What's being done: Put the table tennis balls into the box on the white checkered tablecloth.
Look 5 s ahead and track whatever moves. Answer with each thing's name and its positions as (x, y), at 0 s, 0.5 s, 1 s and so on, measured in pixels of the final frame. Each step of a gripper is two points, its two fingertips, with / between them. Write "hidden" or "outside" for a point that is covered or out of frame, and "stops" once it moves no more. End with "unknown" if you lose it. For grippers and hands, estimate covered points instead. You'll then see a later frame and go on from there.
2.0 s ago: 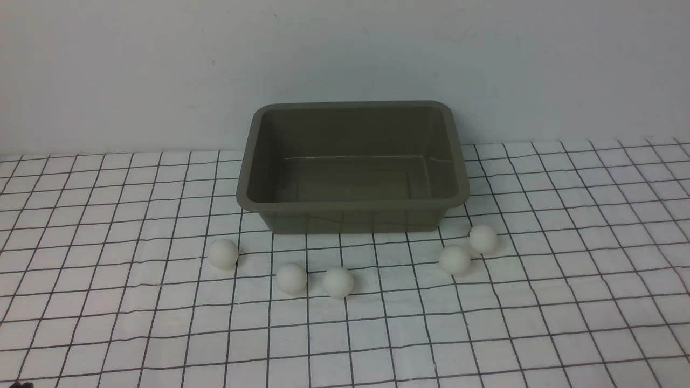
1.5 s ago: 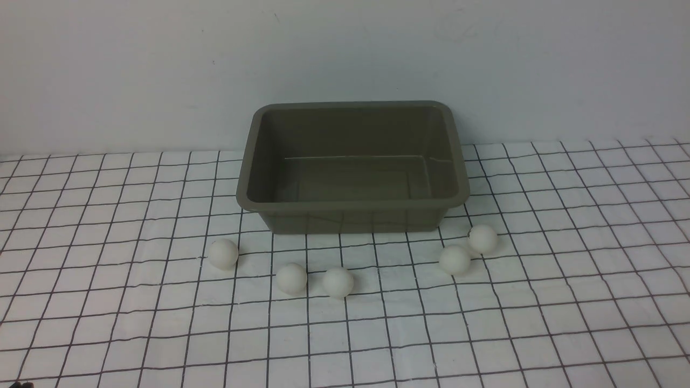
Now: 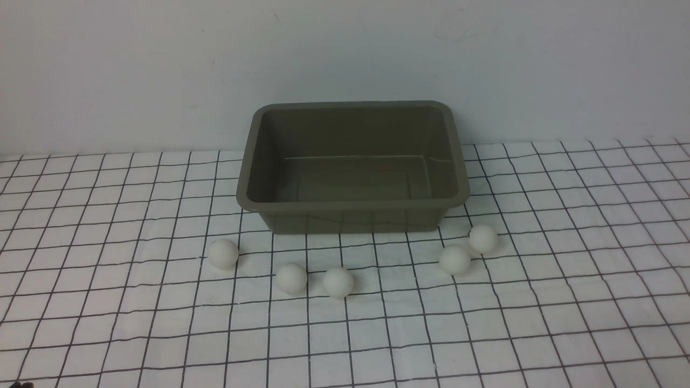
robot's left gripper: outside outside outside outside outside (35, 384)/(35, 384) (46, 361)/(47, 361) (51, 358)/(51, 358) (49, 358)/(55, 355) (51, 355)/(72, 346) (65, 325)/(98, 335)

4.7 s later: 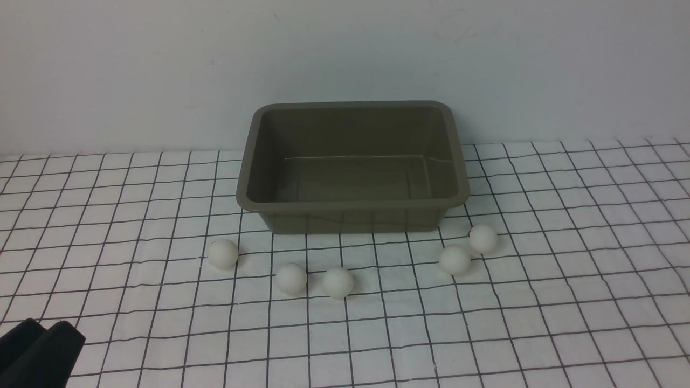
robot's left gripper: (40, 333)/(67, 333) (81, 328)/(112, 340) (18, 312)/(54, 331) (29, 285)/(66, 301) (90, 286)/(119, 302) (95, 285)/(123, 300) (95, 285)/(123, 300) stops
robot's right gripper: outside outside outside (614, 261)/(647, 236) (559, 231)/(596, 207) (517, 184)/(539, 180) (507, 199)/(529, 193) (492, 205)/(515, 200) (466, 236)/(487, 229) stops

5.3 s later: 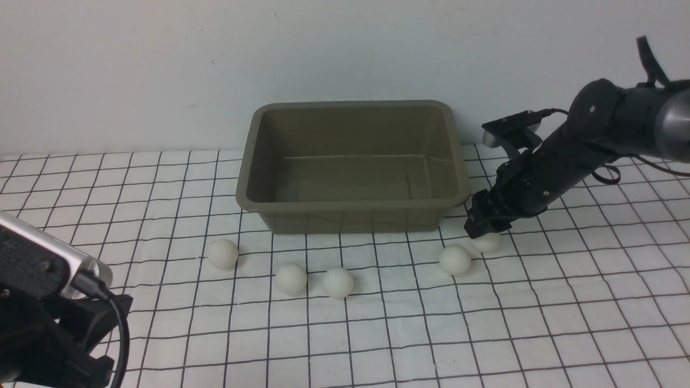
white table tennis ball: (485, 237) (491, 241) (471, 209) (451, 176) (432, 183) (336, 187) (298, 181) (292, 186) (290, 192) (291, 190) (292, 186)
robot's right gripper: (469, 233)/(490, 224) (468, 244)/(489, 235) (484, 240)/(504, 231) (448, 131)/(470, 125) (416, 143)/(439, 132) (485, 109)/(508, 81) (520, 132)/(546, 110) (554, 96)/(593, 79) (567, 26)/(594, 14) (558, 176)/(580, 163) (485, 219)/(510, 211)

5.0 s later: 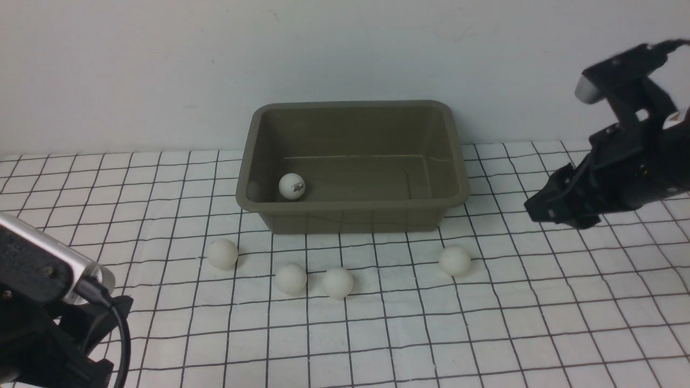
white table tennis ball: (455, 260) (455, 260) (455, 260) (455, 260) hidden hidden (414, 135) (396, 175) (381, 170) (364, 165) (351, 174)
robot's left gripper: (98, 290)/(125, 306) (98, 290)/(125, 306) (98, 290)/(125, 306) (98, 290)/(125, 306) (98, 290)/(125, 306) (98, 290)/(125, 306) (98, 290)/(125, 306) (99, 291)/(126, 307) (122, 294)/(149, 308) (251, 249)/(269, 267) (317, 250)/(337, 265)
robot's right gripper: (485, 219)/(510, 211) (466, 222)/(495, 210) (453, 239)/(481, 225) (437, 261)/(464, 245) (443, 266)/(462, 255) (477, 203)/(496, 186) (398, 145)/(415, 132) (380, 115)/(409, 93) (431, 108)/(456, 80) (477, 37)/(508, 1) (485, 45)/(515, 10)

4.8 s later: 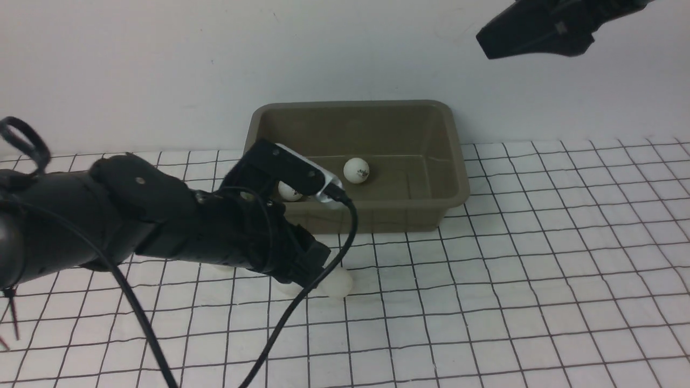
white table tennis ball: (356, 170) (344, 178) (335, 182) hidden hidden hidden hidden hidden (348, 196) hidden hidden
white table tennis ball: (339, 282) (339, 282) hidden hidden hidden hidden hidden hidden (328, 136) hidden hidden
robot's left gripper: (308, 245)/(326, 258) (317, 257)/(342, 276) (345, 271)/(366, 293) (352, 277)/(355, 281) (371, 236)/(372, 237) (352, 250)/(376, 279) (351, 265)/(366, 282) (366, 147)/(382, 170) (314, 118)/(341, 143) (304, 72)/(342, 99) (283, 127)/(322, 145)

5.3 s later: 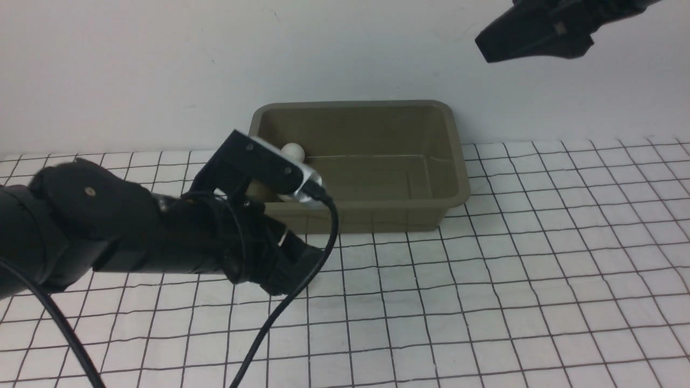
white table tennis ball: hidden (291, 278) (287, 269) (282, 256) (277, 247) (275, 251) hidden (275, 251) stops
robot's left gripper: (290, 236)/(322, 260) (238, 238)/(272, 257) (262, 243)/(297, 264) (264, 249)/(302, 267) (273, 267)/(307, 284) (300, 250)/(300, 250) (299, 251)/(320, 267) (222, 212)/(262, 246) (176, 240)/(222, 260) (235, 234)/(274, 250) (176, 240)/(215, 258)
robot's right gripper: (484, 46)/(515, 13) (484, 45)/(515, 13) (483, 41)/(515, 9) (483, 41)/(515, 8) (483, 41)/(515, 8) (483, 41)/(515, 8) (483, 41)/(515, 8) (482, 40)/(514, 8) (479, 28)/outside (477, 25)/outside (477, 31)/outside

